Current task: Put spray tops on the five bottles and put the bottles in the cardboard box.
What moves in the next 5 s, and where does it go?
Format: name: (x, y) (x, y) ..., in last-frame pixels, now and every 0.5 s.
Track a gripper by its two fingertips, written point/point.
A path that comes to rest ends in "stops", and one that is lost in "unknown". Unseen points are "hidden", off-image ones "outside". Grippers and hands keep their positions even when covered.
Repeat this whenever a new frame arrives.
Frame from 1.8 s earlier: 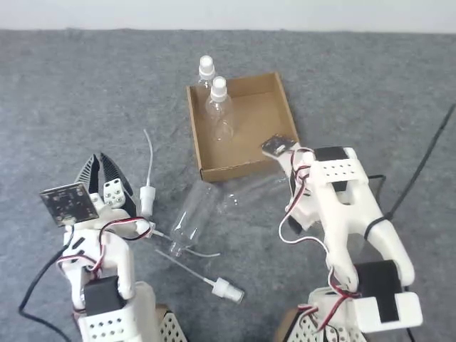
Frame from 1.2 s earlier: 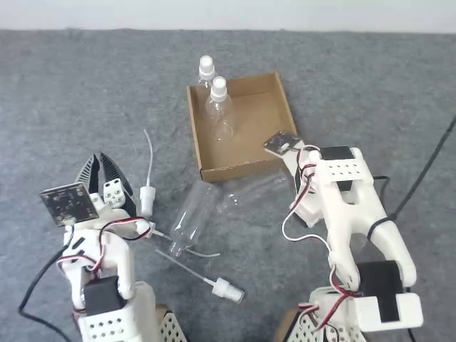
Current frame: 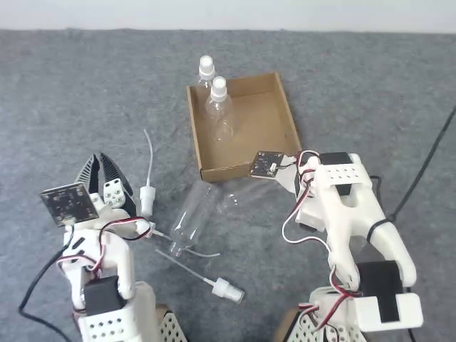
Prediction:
clear plastic bottle: (351, 232) (354, 234) (356, 236) hidden hidden hidden hidden hidden (274, 203) (301, 193) (328, 182)
left gripper: (94, 154)/(101, 152) (94, 154)/(101, 152) (94, 154)/(101, 152) (94, 154)/(101, 152) (94, 154)/(101, 152) (94, 153)/(100, 152) (92, 153)/(99, 151) (91, 152)/(98, 150) (96, 154)/(103, 152) (129, 165)/(136, 166) (161, 177)/(168, 180)
right gripper: (335, 238)/(359, 210) (339, 239)/(363, 213) (332, 240)/(357, 215) (293, 239)/(321, 215) (261, 236)/(290, 210) (239, 224)/(269, 199) (243, 221)/(272, 196) (246, 217)/(275, 193) (254, 210)/(283, 188) (279, 190)/(313, 176) (304, 170)/(342, 164)

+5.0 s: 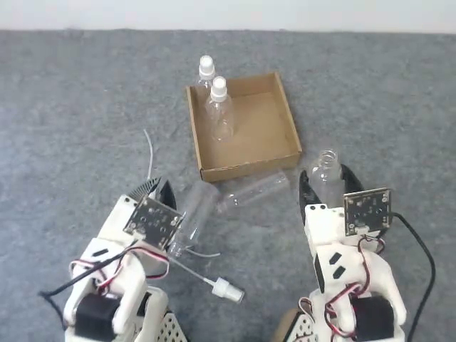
clear plastic bottle: (328, 182) (325, 182) (341, 180) (354, 179) (354, 179) (350, 177) stops
left gripper: (161, 177)/(168, 180) (164, 192)/(172, 196) (184, 232)/(194, 242) (204, 264)/(206, 287) (216, 276)/(212, 301) (222, 279)/(217, 295) (218, 277)/(215, 290) (213, 271)/(212, 285) (212, 257)/(213, 271) (211, 244)/(214, 257) (209, 231)/(216, 243)
right gripper: (304, 170)/(342, 164) (301, 170)/(338, 164) (319, 165)/(357, 163) (333, 160)/(372, 162) (333, 160)/(372, 162) (328, 160)/(368, 161) stops

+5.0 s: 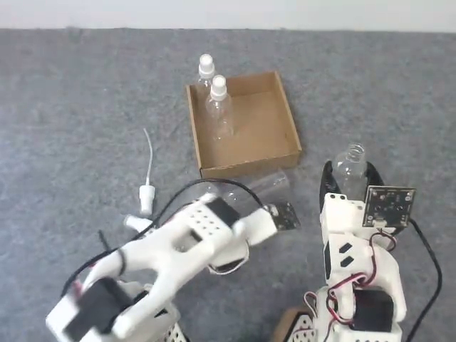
clear plastic bottle: (350, 177) (350, 177) (339, 179) (328, 181) (321, 182) (302, 186) (283, 193) (276, 194) (262, 194) (249, 194) (246, 194)
white spray top with tube: hidden hidden hidden hidden (187, 187) (170, 177) (148, 162) (151, 156) (156, 155) (163, 157) (178, 160)
left gripper: (209, 231)/(216, 243) (210, 223)/(219, 234) (208, 207)/(221, 218) (200, 191)/(215, 201) (187, 178)/(204, 187) (163, 165)/(186, 171) (136, 149)/(165, 150) (137, 142)/(169, 141) (147, 136)/(177, 141) (154, 138)/(183, 143) (167, 141)/(198, 147)
right gripper: (328, 160)/(368, 161) (328, 160)/(367, 161) (316, 163)/(354, 162) (305, 167)/(342, 163) (298, 169)/(334, 164) (279, 178)/(314, 167) (261, 189)/(294, 173) (255, 192)/(287, 176) (242, 193)/(270, 173) (228, 195)/(253, 171) (222, 195)/(247, 170)

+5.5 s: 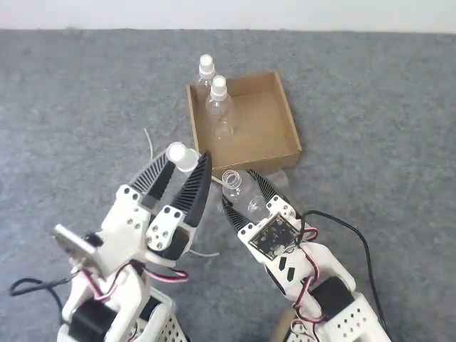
white spray top with tube: (190, 162) (185, 158) (186, 158) (203, 165) (221, 172) (226, 176) (229, 177) (224, 174) (231, 178) (234, 182) (229, 180)
left gripper: (176, 145)/(209, 150) (176, 139)/(207, 147) (177, 138)/(207, 146) (193, 146)/(222, 154) (208, 154)/(238, 162) (216, 157)/(242, 166) (219, 159)/(244, 167) (213, 157)/(238, 162) (222, 161)/(247, 170) (225, 164)/(251, 175) (216, 160)/(239, 168)

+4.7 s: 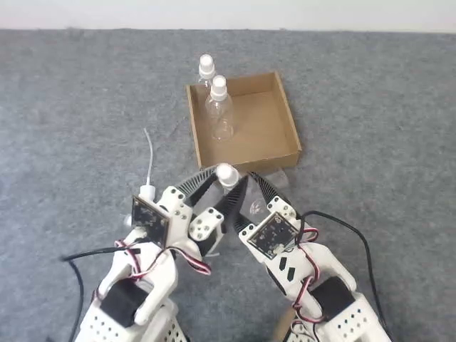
clear plastic bottle: (248, 199) (248, 198) (247, 199) (245, 201) (243, 204) (243, 204) (242, 203) (242, 201) (240, 195) (237, 190) (236, 191)
white spray top with tube: (232, 180) (227, 180) (224, 181) (223, 184) (223, 187) (223, 187) (223, 186) (223, 185) (236, 194) (246, 203) (245, 203)
left gripper: (222, 165)/(248, 175) (212, 156)/(234, 164) (211, 149)/(224, 153) (214, 153)/(233, 160) (217, 157)/(242, 167) (175, 145)/(203, 150) (157, 141)/(185, 143) (183, 150)/(208, 155) (202, 159)/(225, 166) (211, 163)/(233, 173) (175, 151)/(198, 157)

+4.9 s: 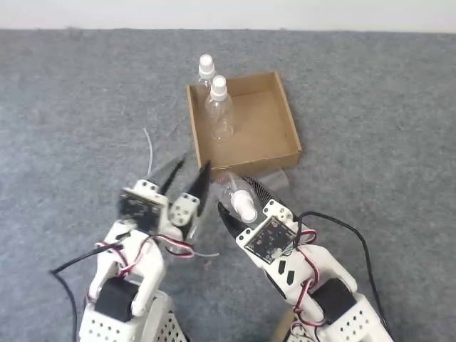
clear plastic bottle: (234, 192) (243, 190) (244, 192) (253, 183) (259, 172) (248, 157) (233, 144) (226, 139) (223, 139) (221, 139) hidden
white spray top with tube: (243, 204) (251, 199) (251, 202) (264, 196) (271, 185) (252, 158) hidden hidden hidden hidden hidden
left gripper: (187, 152)/(210, 160) (128, 148)/(152, 145) (116, 155)/(139, 150) stops
right gripper: (218, 201)/(243, 175) (227, 197)/(253, 172) (228, 201)/(253, 176) (236, 189)/(265, 163) (240, 177)/(273, 150) (228, 161)/(259, 134) (212, 144)/(244, 123) (206, 138)/(238, 120) (206, 139)/(237, 122) stops

